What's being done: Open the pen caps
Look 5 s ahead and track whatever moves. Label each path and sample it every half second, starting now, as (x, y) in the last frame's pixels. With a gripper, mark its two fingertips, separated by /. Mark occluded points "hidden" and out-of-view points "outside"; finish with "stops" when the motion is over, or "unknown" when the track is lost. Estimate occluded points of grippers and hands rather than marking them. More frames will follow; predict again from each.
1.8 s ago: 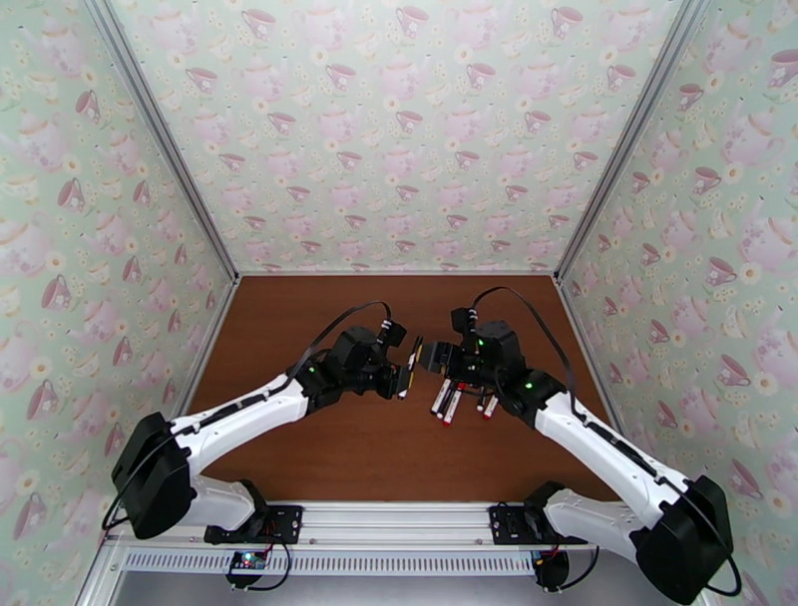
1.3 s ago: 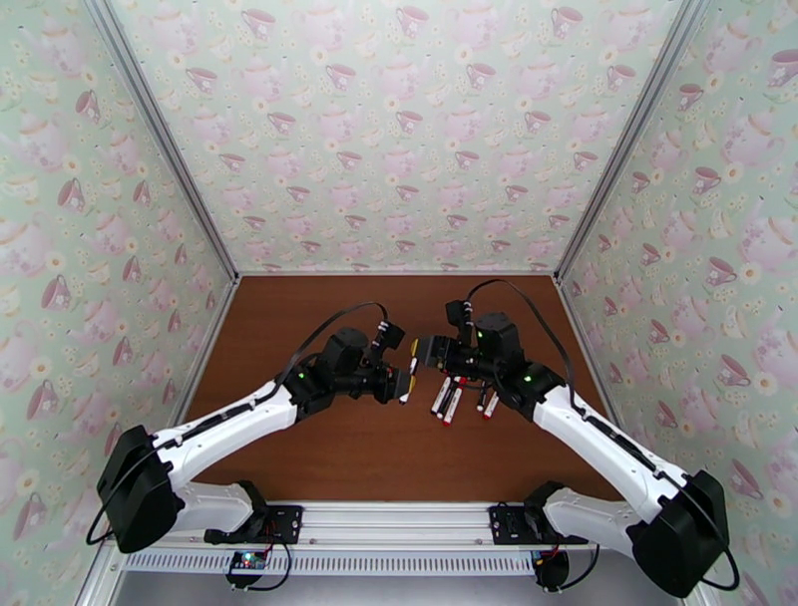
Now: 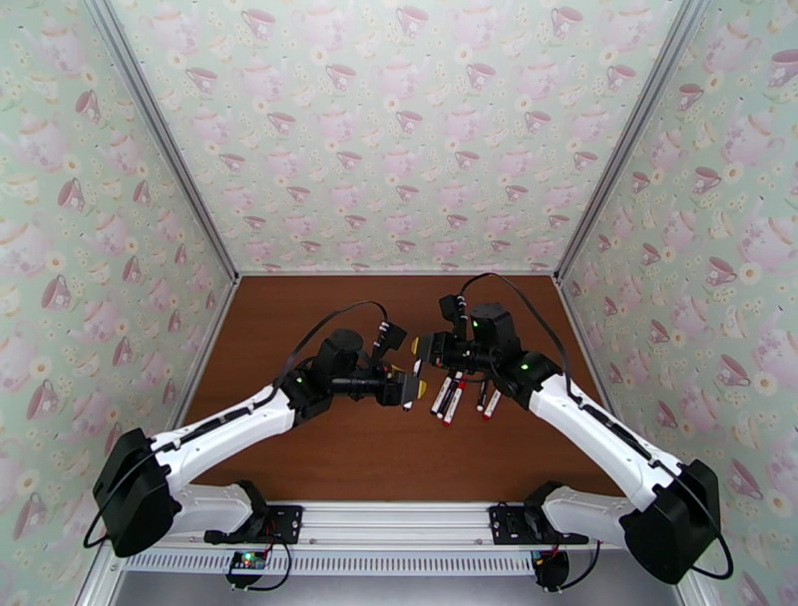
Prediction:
white marker with black tip: (414, 384) (413, 385) (413, 383) (416, 375) (419, 379) (426, 389) (415, 394) (417, 421) (417, 404) (420, 397) (423, 390)
black marker cap: (421, 355) (421, 357) (423, 353) (428, 347) (433, 352) (440, 362) (436, 370) (441, 399) (436, 377) (437, 370) (439, 364)
left gripper: (425, 388)/(419, 382) (421, 385)/(416, 380) (423, 382)/(418, 377) (428, 375)/(423, 370) (428, 380)/(424, 374) (435, 395)/(431, 389) (419, 400)/(416, 393) (421, 426)/(418, 420) (423, 405)/(419, 399) (426, 398)/(422, 392) (430, 392)/(425, 386)
right gripper: (411, 345)/(416, 353) (413, 347)/(418, 353) (414, 343)/(419, 349) (419, 337)/(424, 343) (421, 340)/(426, 347) (429, 354)/(433, 359) (427, 349)/(432, 354) (450, 330)/(454, 335) (449, 346)/(453, 351) (440, 346)/(444, 351) (430, 347)/(435, 352)

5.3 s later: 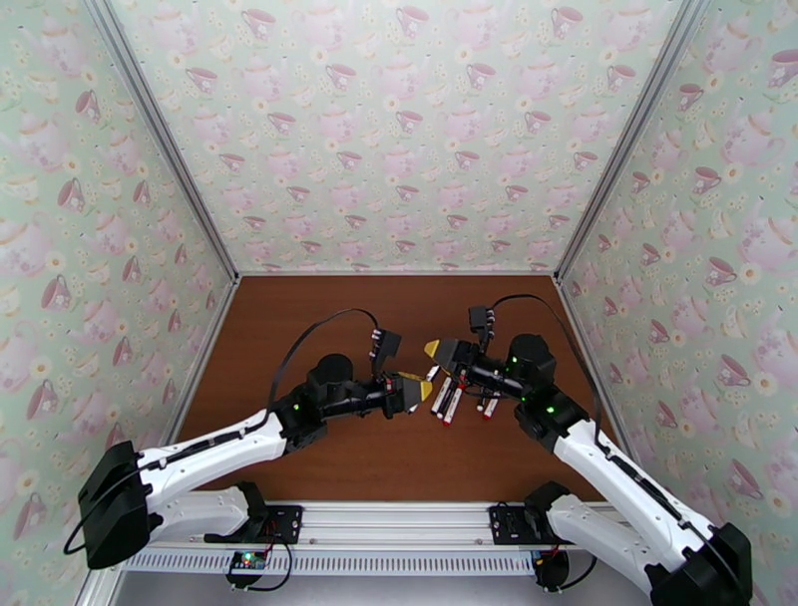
white marker with black tip: (425, 385) (429, 387) (427, 387) (425, 386) (431, 381) (436, 377) (443, 370) (441, 368) stops
black marker cap: (440, 360) (444, 360) (443, 360) (442, 359) (448, 355) (453, 350) (458, 343) (456, 339) (454, 337) (450, 340) (448, 344)
left gripper: (431, 388)/(426, 382) (436, 389)/(432, 383) (434, 388)/(430, 382) (432, 386)/(429, 379) (438, 381)/(434, 375) (443, 377)/(439, 371) (451, 373)/(447, 367) (457, 380)/(452, 373) stops
right gripper: (424, 348)/(429, 353) (429, 349)/(434, 354) (428, 349)/(433, 354) (426, 347)/(431, 352) (432, 342)/(437, 347) (438, 337)/(443, 342) (444, 328)/(449, 333) (442, 323)/(447, 328) (440, 321)/(445, 326) (434, 325)/(439, 330) (431, 330)/(436, 335)

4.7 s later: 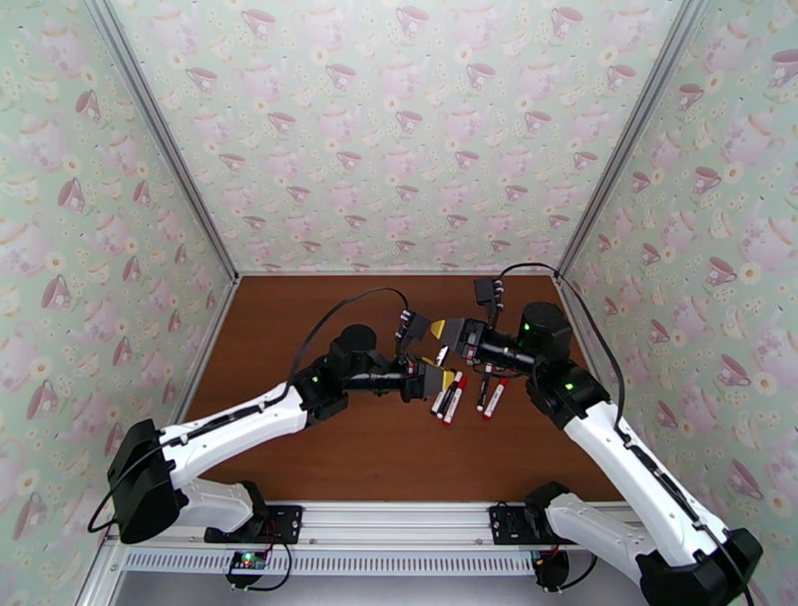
white marker with black tip: (436, 370) (437, 372) (433, 376) (433, 377) (428, 377) (404, 378) (390, 378) stops
black marker cap: (448, 342) (449, 345) (446, 348) hidden hidden hidden hidden hidden hidden hidden (484, 357)
left gripper: (454, 378)/(449, 372) (453, 381)/(448, 375) (449, 385)/(445, 379) (446, 389)/(442, 383) (439, 392)/(434, 386) (416, 393)/(411, 386) (404, 391)/(399, 386) stops
right gripper: (430, 328)/(435, 333) (432, 331)/(437, 336) (429, 335)/(433, 340) (430, 331)/(435, 336) (438, 324)/(443, 329) (448, 321)/(452, 326) (460, 351)/(464, 356) (478, 352)/(482, 355) stops

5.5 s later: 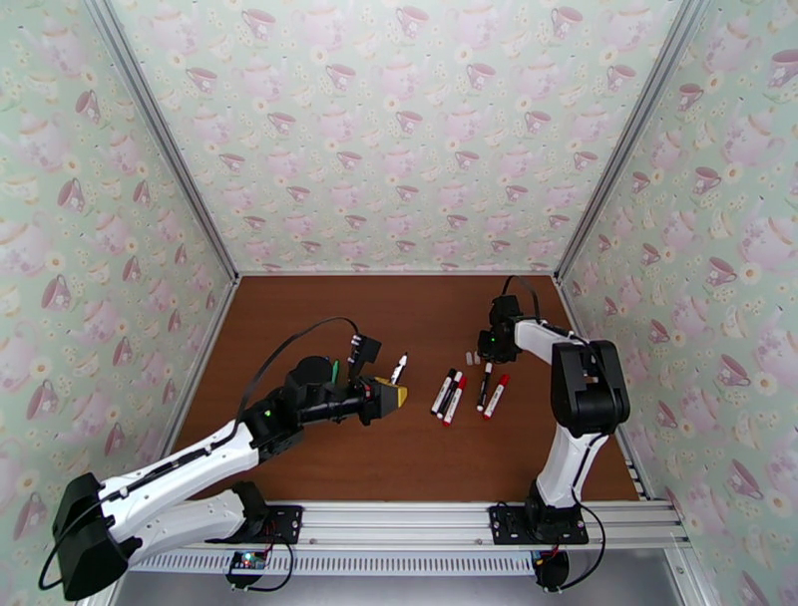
white marker with black tip: (394, 379) (394, 379) (386, 379) (369, 378) hidden hidden (344, 378) (345, 378) hidden (345, 378) (345, 378)
left gripper: (407, 393)/(401, 388) (407, 393)/(401, 388) (399, 391)/(394, 386) (377, 390)/(373, 385) (359, 391)/(354, 387) (353, 387)/(347, 386) (350, 389)/(343, 387) (351, 386)/(341, 384) (381, 390)/(376, 383) (397, 399)/(394, 391) (397, 400)/(394, 391)
right gripper: (479, 353)/(487, 354) (478, 351)/(489, 353) (470, 354)/(476, 360) (458, 376)/(462, 384) (449, 392)/(453, 401) (449, 394)/(453, 403) (449, 393)/(453, 402) (453, 393)/(457, 402) (470, 387)/(476, 394) (477, 380)/(486, 384) (479, 379)/(489, 382)

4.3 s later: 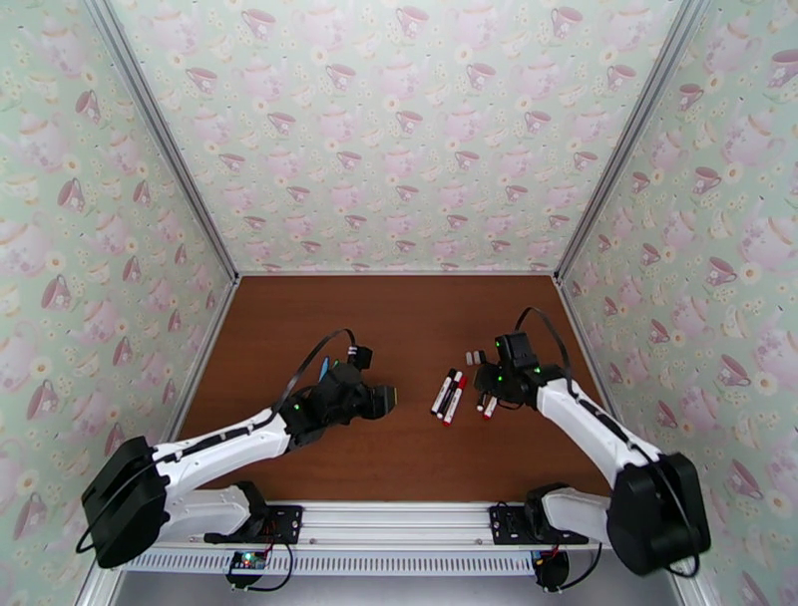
black pen with white ends: (484, 388) (484, 388) (484, 388) (486, 374) (473, 365) (452, 361) (443, 362) (439, 367) (434, 371) (434, 376) (434, 380)
white pen cap: hidden hidden hidden hidden hidden (458, 334) (450, 335) (447, 341) (443, 352) stops
left gripper: (397, 399)/(394, 390) (397, 400)/(394, 391) (397, 400)/(394, 392) (404, 403)/(402, 393) (430, 390)/(427, 381) (456, 375)/(452, 366) (459, 375)/(453, 366) (454, 381)/(448, 374) (448, 391)/(443, 384) stops
right gripper: (476, 380)/(485, 385) (478, 380)/(488, 383) (481, 379)/(489, 382) (486, 363)/(492, 365) (473, 352)/(478, 355) (453, 347)/(456, 352) (445, 347)/(449, 353) (441, 347)/(445, 354) (436, 337)/(441, 345) (434, 340)/(439, 347) (431, 344)/(437, 350)

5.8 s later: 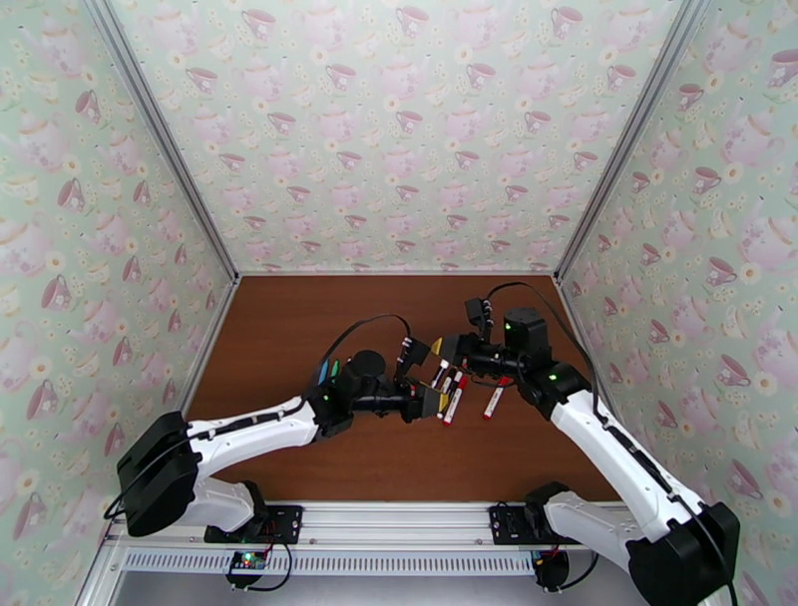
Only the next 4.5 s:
black pen with white ends: (435, 383) (438, 400) (431, 393) (420, 384) stops
white pen cap: (445, 362) (466, 332) (480, 335) (500, 348) (495, 362) stops
left gripper: (449, 399)/(444, 394) (450, 415)/(446, 409) (441, 414)/(439, 408) (431, 404)/(428, 399) stops
right gripper: (431, 347)/(438, 352) (455, 318)/(459, 323) (470, 323)/(475, 327) (493, 342)/(499, 344) (490, 357)/(497, 358) stops

